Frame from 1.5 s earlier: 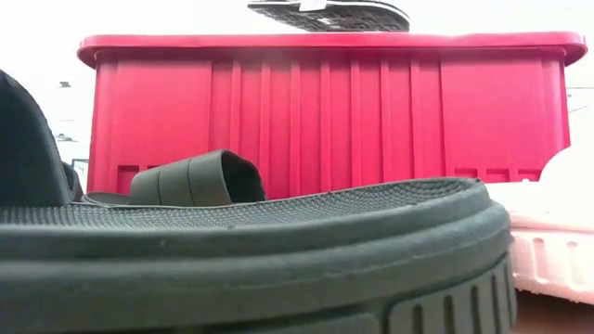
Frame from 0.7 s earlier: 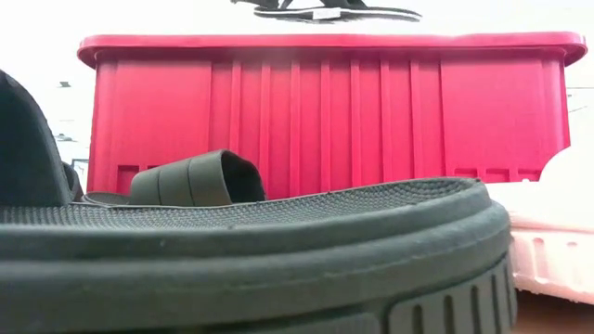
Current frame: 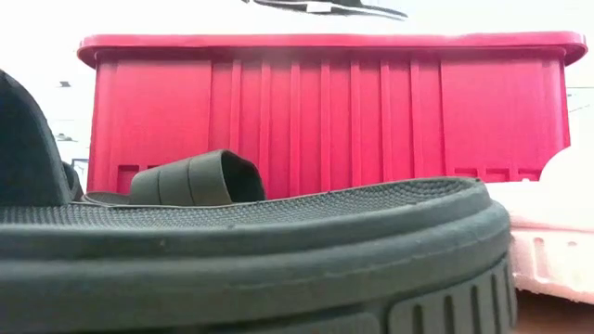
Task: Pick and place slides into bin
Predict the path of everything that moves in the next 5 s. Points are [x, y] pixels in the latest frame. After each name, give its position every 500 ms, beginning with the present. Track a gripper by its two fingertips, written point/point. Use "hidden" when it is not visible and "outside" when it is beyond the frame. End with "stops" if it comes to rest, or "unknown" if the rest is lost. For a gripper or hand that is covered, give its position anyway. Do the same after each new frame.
left gripper: outside outside outside outside outside [325, 6]/[342, 7] outside outside outside outside [311, 46]/[324, 48]

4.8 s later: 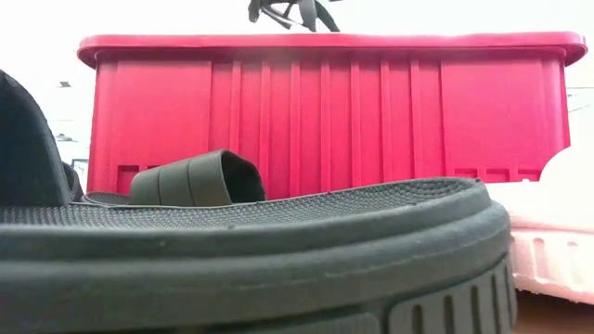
left gripper: [314, 33]/[327, 35] [308, 65]/[321, 66] [301, 96]/[316, 97] [295, 128]/[310, 128] [285, 138]/[300, 138] [275, 149]/[290, 149] [261, 157]/[287, 157] [247, 162]/[290, 162] [241, 162]/[291, 162] [247, 156]/[297, 156] [258, 136]/[306, 136]

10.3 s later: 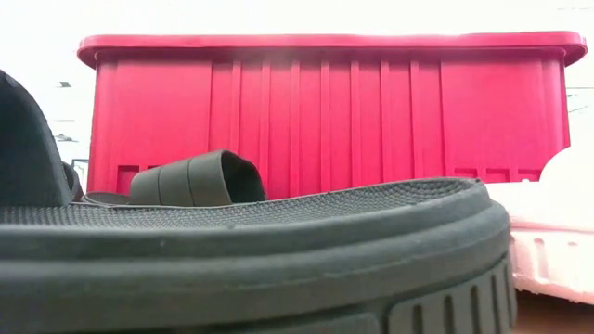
dark thick-soled slide: [227, 250] [227, 250] [227, 250] [227, 250] [227, 250] [227, 250] [227, 250] [227, 250] [217, 251] [204, 252] [191, 253]
pale pink thick-soled slide: [562, 230] [562, 230] [562, 230] [562, 230] [562, 230] [562, 230] [562, 230] [562, 230] [557, 231] [549, 232] [542, 234]

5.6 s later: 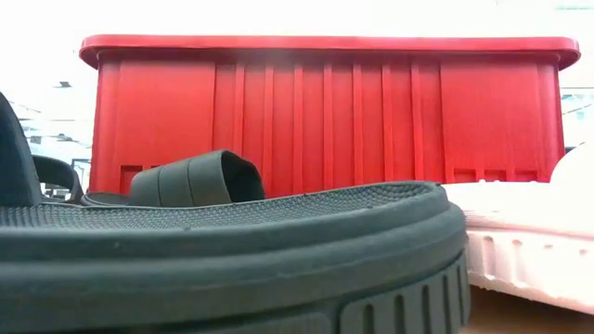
pink slide: hidden hidden [381, 0] [357, 30] hidden hidden hidden hidden hidden hidden hidden
right gripper: outside outside outside [394, 30]/[405, 29] [394, 116]/[407, 116] [408, 148]/[421, 148] [410, 150]/[423, 150] [406, 148]/[421, 148] [401, 145]/[419, 145] [397, 143]/[424, 143] [393, 141]/[432, 141]

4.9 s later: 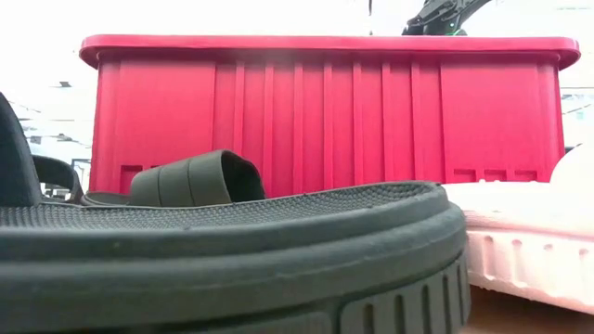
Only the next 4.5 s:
right gripper: [394, 141]/[432, 141] [391, 140]/[431, 140] [389, 138]/[430, 138] [385, 124]/[424, 124] [405, 59]/[426, 59] outside outside outside outside outside

